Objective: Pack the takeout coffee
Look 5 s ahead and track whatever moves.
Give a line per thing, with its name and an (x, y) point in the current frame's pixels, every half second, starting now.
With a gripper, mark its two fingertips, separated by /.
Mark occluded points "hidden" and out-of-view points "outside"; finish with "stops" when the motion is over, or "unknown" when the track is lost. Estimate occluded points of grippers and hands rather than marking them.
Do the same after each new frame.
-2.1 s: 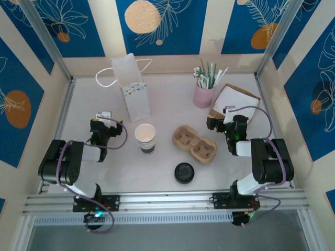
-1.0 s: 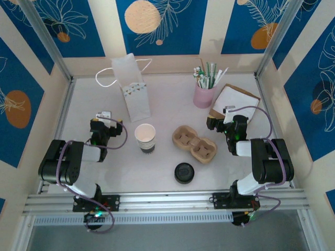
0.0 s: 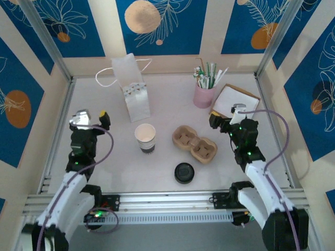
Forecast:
robot's left gripper: (81, 116)/(102, 111) (87, 127)/(103, 123) (99, 131)/(112, 122) (111, 135)/(123, 130) (122, 130)/(131, 130) (135, 132)/(138, 132) (137, 131)/(138, 131) (136, 131)/(138, 132) (137, 131)/(137, 131) (136, 128)/(136, 128) (134, 126)/(134, 126)
robot's right gripper: (214, 113)/(232, 112) (218, 123)/(234, 126) (211, 129)/(224, 134) (195, 137)/(209, 140) (192, 141)/(208, 143) (192, 142)/(209, 144) (193, 144)/(209, 145) (193, 144)/(209, 145) (193, 144)/(209, 146) (193, 144)/(209, 145) (186, 146)/(203, 147)

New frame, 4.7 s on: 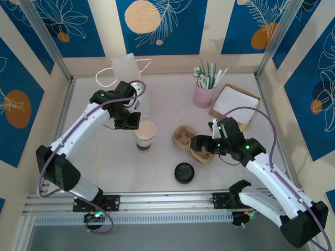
single paper cup: (145, 134) (145, 133) (145, 130) (145, 128) (142, 131) (138, 133) stops
stack of paper cups: (144, 138) (145, 137) (145, 134) (146, 133) (142, 135) (139, 138) (139, 138) (139, 138) (137, 138) (139, 138) (141, 138)
robot's left gripper: (136, 128)/(136, 128) (134, 126)/(134, 126) (135, 125)/(135, 125) (134, 122)/(134, 122) (135, 127)/(135, 127) (122, 128)/(132, 126) (136, 133)/(145, 135) (142, 135)/(145, 136) (144, 134)/(144, 134) stops
robot's right gripper: (192, 144)/(208, 145) (182, 143)/(198, 144) (169, 133)/(179, 135) (162, 128)/(171, 130) (156, 123)/(161, 124) (159, 128)/(165, 129) (159, 129)/(163, 131) (155, 130)/(160, 133) (152, 134)/(156, 137) (147, 135)/(152, 139) (148, 135)/(153, 141)

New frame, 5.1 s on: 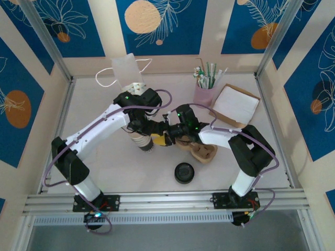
single paper cup: (137, 133) (137, 133) (138, 130) (138, 127) (137, 117) (143, 132) (150, 148) (157, 164) stops
robot's left gripper: (146, 132)/(146, 132) (146, 132)/(146, 132) (146, 132)/(146, 132) (146, 126)/(146, 126) (141, 117)/(141, 117) (149, 141)/(149, 141) (162, 165)/(162, 165) (165, 167)/(165, 167) (164, 166)/(167, 169) (153, 145)/(172, 158) (118, 138)/(140, 142)
robot's right gripper: (148, 134)/(153, 141) (148, 132)/(154, 140) (148, 131)/(153, 140) (150, 131)/(155, 141) (158, 129)/(166, 138) (177, 128)/(186, 136) (187, 135)/(196, 144) (188, 137)/(197, 146) (188, 138)/(198, 147) (188, 145)/(198, 152) (186, 152)/(196, 155)

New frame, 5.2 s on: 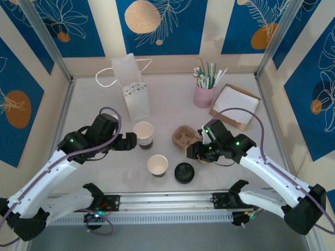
black cup lid: (184, 172) (184, 172) (184, 172) (184, 172) (184, 172) (184, 172) (184, 172) (183, 172) (183, 171) (181, 167) (173, 163)
robot's left gripper: (112, 139)/(133, 139) (119, 159)/(134, 154) (123, 162)/(136, 156) (124, 162)/(137, 156) (124, 162)/(137, 157) (124, 162)/(137, 157) (124, 162)/(137, 157) (124, 162)/(137, 157) (124, 162)/(137, 157) (123, 161)/(136, 156) (128, 166)/(136, 163)
robot's right gripper: (187, 155)/(195, 156) (190, 163)/(195, 163) (189, 167)/(195, 166) (179, 171)/(195, 165) (177, 173)/(193, 166) (178, 174)/(192, 167) (177, 174)/(191, 167) (177, 174)/(191, 167) (177, 172)/(191, 166) (175, 167)/(189, 161) (166, 163)/(180, 157)

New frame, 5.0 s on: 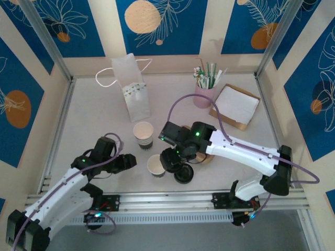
single paper cup: (158, 166) (158, 166) (160, 166) (162, 166) stops
black cup lid: (173, 163) (170, 163) (168, 164) (167, 164) (165, 165) stops
robot's left gripper: (128, 165)/(136, 162) (138, 167)/(146, 164) (146, 169)/(154, 167) (137, 167)/(146, 165) (120, 167)/(137, 164) stops
robot's right gripper: (167, 163)/(181, 157) (163, 164)/(177, 158) (164, 163)/(178, 157) (161, 164)/(175, 158) (158, 165)/(172, 159) stops

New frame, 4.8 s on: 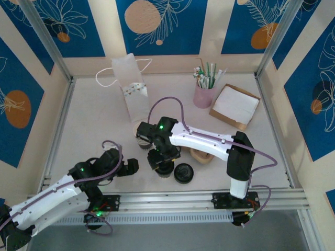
single paper cup: (164, 167) (164, 167) (164, 167) (164, 167) (164, 167) (164, 167) (164, 167) (164, 167) (165, 167) (166, 161) (197, 142)
black cup lid: (164, 166) (164, 166) (164, 166) (164, 166) (164, 166) (164, 166) (164, 166) (164, 166) (165, 166) (167, 158) (199, 140)
robot's left gripper: (118, 167)/(136, 164) (118, 167)/(136, 164) (117, 167)/(135, 164) (117, 166)/(135, 163) (117, 165)/(135, 163) (117, 165)/(135, 163) (117, 165)/(135, 163) (117, 165)/(135, 163) (117, 162)/(135, 160) (116, 161)/(135, 159) (121, 145)/(139, 146)
robot's right gripper: (158, 167)/(171, 160) (158, 167)/(171, 161) (158, 168)/(171, 161) (157, 169)/(172, 161) (157, 168)/(172, 161) (158, 168)/(173, 161) (158, 168)/(173, 161) (158, 169)/(173, 162) (158, 168)/(172, 161) (160, 159)/(175, 153) (194, 139)/(210, 138)

